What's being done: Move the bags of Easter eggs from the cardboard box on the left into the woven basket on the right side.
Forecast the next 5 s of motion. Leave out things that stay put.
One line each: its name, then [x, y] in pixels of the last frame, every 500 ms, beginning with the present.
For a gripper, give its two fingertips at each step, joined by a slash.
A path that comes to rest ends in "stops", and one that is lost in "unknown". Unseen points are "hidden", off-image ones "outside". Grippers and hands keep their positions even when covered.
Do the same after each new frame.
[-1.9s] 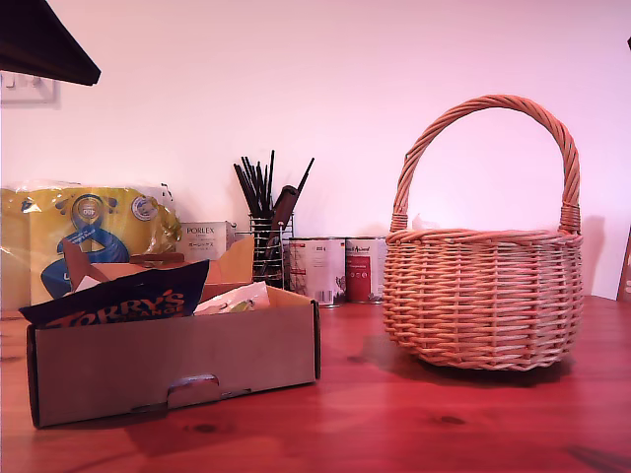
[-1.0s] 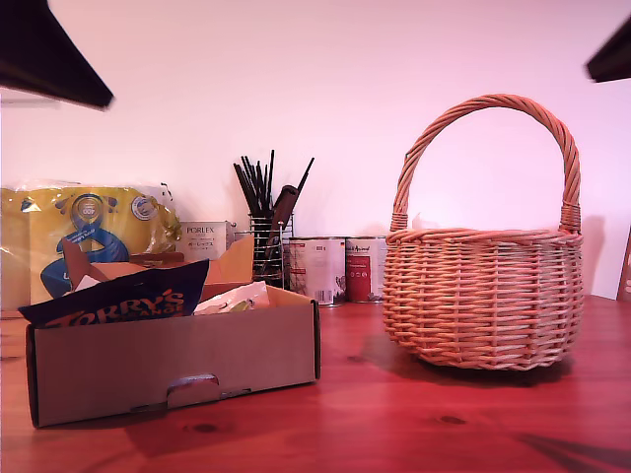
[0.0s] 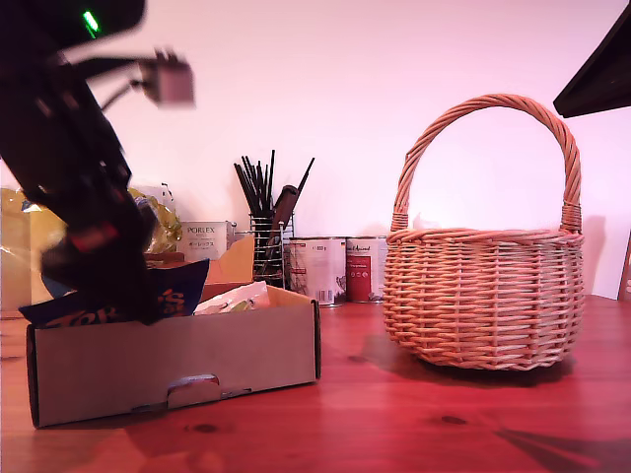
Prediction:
blue Terry's chocolate egg bag: [130, 330] [116, 304] [112, 303] [113, 294] [111, 268] [128, 222] [194, 175] [248, 154] [313, 146] [401, 139] [461, 154]
left gripper: [150, 319]/[158, 302] [144, 298]/[152, 286] [142, 318]/[159, 305] [140, 316]/[157, 303] [135, 280]/[144, 272] [160, 221]/[164, 215] [222, 162]/[226, 157] [272, 136]/[275, 131] [334, 127]/[337, 122] [415, 120]/[418, 116] [470, 141]/[474, 137]
right gripper: [562, 115]/[555, 103] [562, 115]/[555, 103] [560, 114]/[553, 102] [559, 113]/[551, 102] [559, 113]/[551, 102] [559, 113]/[551, 102] [559, 113]/[551, 102] [559, 113]/[551, 102] [568, 94]/[560, 82] [584, 61]/[576, 49] outside

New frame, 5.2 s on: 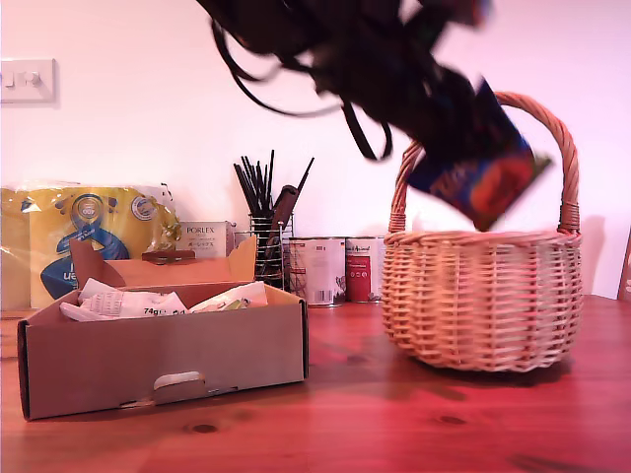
blue Terry's chocolate egg bag: [477, 161] [481, 199] [508, 256] [511, 262] stops
white Easter egg bag: [126, 324] [126, 324] [126, 324] [126, 324] [126, 324] [126, 324] [126, 324] [123, 324] [112, 324] [122, 286] [141, 233]
white and green Easter egg bag: [222, 323] [222, 323] [222, 323] [222, 323] [222, 323] [222, 323] [222, 323] [218, 323] [203, 324] stops
cardboard box: [164, 332] [164, 332] [164, 332] [164, 332] [164, 332] [164, 332] [164, 332] [160, 333] [146, 334] stops
left gripper: [485, 150]/[489, 146] [486, 188]/[498, 183] [469, 203]/[501, 196] [390, 112]/[403, 107] [248, 127]/[253, 123] [134, 188]/[138, 181] [140, 250]/[141, 226] [137, 314]/[135, 275] [114, 338]/[121, 320] [124, 304]/[132, 293] [148, 244]/[155, 236]
right gripper: outside outside outside outside outside [585, 35]/[576, 23] [561, 63]/[553, 51] [550, 77]/[542, 65] stops

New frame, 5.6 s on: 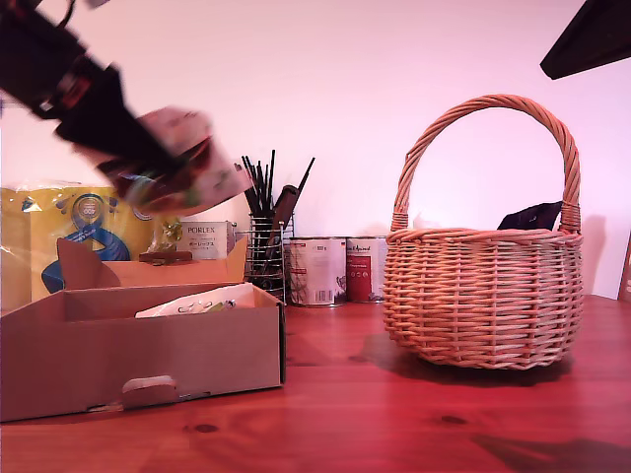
white Easter egg bag: [166, 163] [303, 71] [426, 91] [466, 150] [466, 180] [477, 221] [488, 262] stops
left gripper: [179, 168]/[184, 163] [322, 75]/[326, 70] [440, 101]/[444, 95] [479, 160]/[483, 155] [478, 191]/[482, 186] [474, 168]/[478, 163] [469, 144]/[474, 139] [368, 111]/[372, 106] [224, 102]/[229, 99] [122, 143]/[128, 138] [137, 193]/[144, 188]
right gripper: [550, 77]/[542, 65] [571, 82]/[561, 70] [615, 38]/[610, 29] outside outside outside outside [602, 4]/[598, 0] [570, 1]/[567, 0] [529, 18]/[522, 4] [530, 18]/[522, 4]

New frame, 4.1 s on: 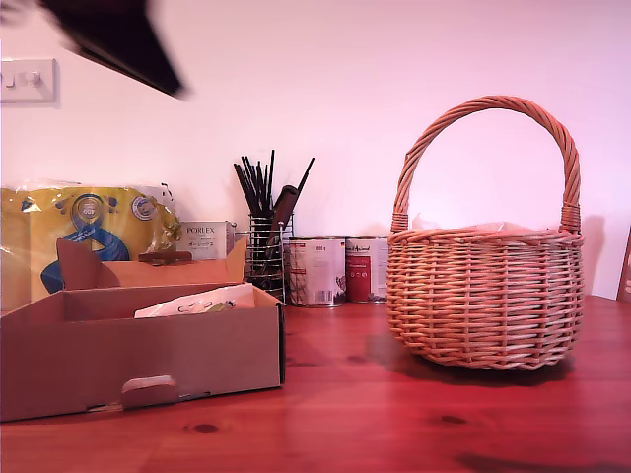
white and green Easter egg bag: [199, 324] [199, 324] [199, 324] [199, 324] [199, 324] [204, 327] [206, 330] [203, 333] [197, 338] [187, 338] [187, 332]
left gripper: [178, 95]/[183, 91] [108, 155]/[114, 150] [144, 203]/[151, 198] [162, 194]/[169, 188] [193, 250]/[197, 231] [215, 310]/[218, 284] [216, 331]/[222, 309] [209, 343]/[221, 326] [202, 344]/[209, 335] [192, 337]/[197, 332] [197, 290]/[202, 285]

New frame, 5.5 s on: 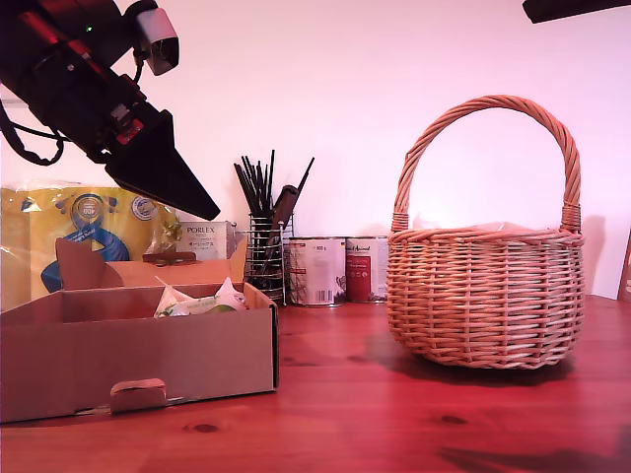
white and green Easter egg bag: [197, 324] [197, 324] [196, 325] [194, 325] [192, 325] [185, 321] [174, 250] [225, 195] [385, 87] [427, 124] [469, 162]
left gripper: [212, 218]/[218, 212] [204, 224]/[210, 219] [204, 263]/[211, 256] [205, 302]/[211, 294] [205, 341]/[212, 331] [201, 331]/[206, 326] [200, 256]/[205, 250] [257, 192]/[262, 186] [391, 79]/[395, 73] [433, 123]/[442, 116] [475, 167]/[488, 159]
right gripper: [531, 21]/[524, 6] [531, 21]/[524, 6] [531, 21]/[524, 6] [531, 21]/[524, 6] [531, 21]/[524, 6] [531, 21]/[524, 6] [531, 21]/[524, 6] [532, 22]/[525, 7] [557, 25]/[547, 10] outside outside

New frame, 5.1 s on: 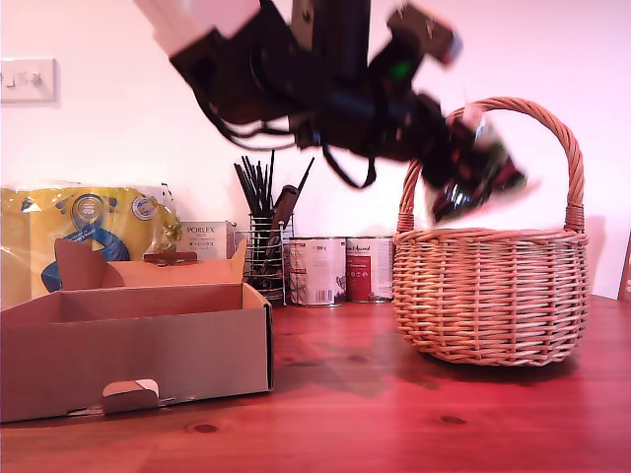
left gripper: [483, 175]/[497, 168] [465, 195]/[486, 184] [455, 172]/[464, 165] [368, 169]/[373, 164] [219, 140]/[224, 135] [159, 170]/[164, 165] [139, 199]/[146, 193] [152, 249]/[157, 243] [174, 269]/[179, 263] [196, 294]/[201, 288] [208, 311]/[214, 306]
right gripper: outside outside outside [586, 21]/[576, 6] [552, 44]/[543, 30] [540, 43]/[531, 29] [521, 28]/[513, 12] stops

